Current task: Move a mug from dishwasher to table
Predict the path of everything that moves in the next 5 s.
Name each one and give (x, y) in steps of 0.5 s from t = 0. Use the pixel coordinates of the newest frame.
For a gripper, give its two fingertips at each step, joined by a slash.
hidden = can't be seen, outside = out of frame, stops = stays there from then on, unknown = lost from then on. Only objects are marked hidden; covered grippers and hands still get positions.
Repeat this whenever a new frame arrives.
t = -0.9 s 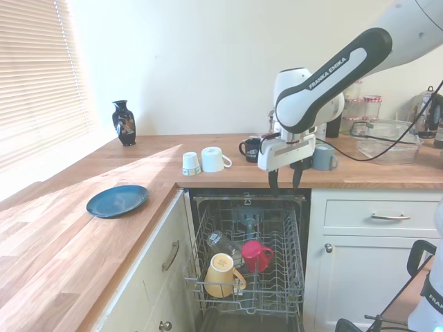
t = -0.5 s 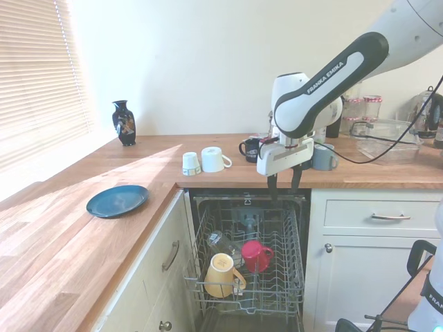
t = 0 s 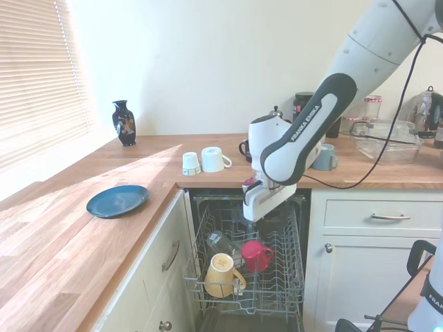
gripper: (282, 226)/(266, 240) (266, 247)/(252, 264) (258, 259)/(247, 276) (248, 264)/(237, 283) (244, 272)/(234, 290) (242, 274)/(232, 291) (239, 276)/(229, 292) (237, 276)/(227, 292) (232, 283)/(226, 291) (231, 285)/(229, 287) (234, 286)/(233, 288)

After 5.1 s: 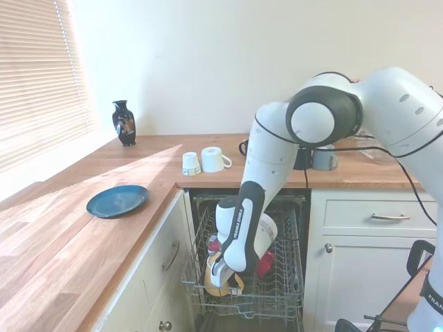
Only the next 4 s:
yellow mug: (222, 275) (227, 256) (231, 231) (234, 206) (241, 187) (248, 169) (252, 156) (251, 160) (248, 160)
gripper: (235, 285)/(234, 287) (240, 266)/(238, 267) (243, 240)/(242, 242) (246, 217)/(245, 219) (257, 187)/(255, 188) (268, 172)/(267, 173) (263, 168)/(261, 169) (261, 172)/(259, 173) (259, 171)/(257, 172)

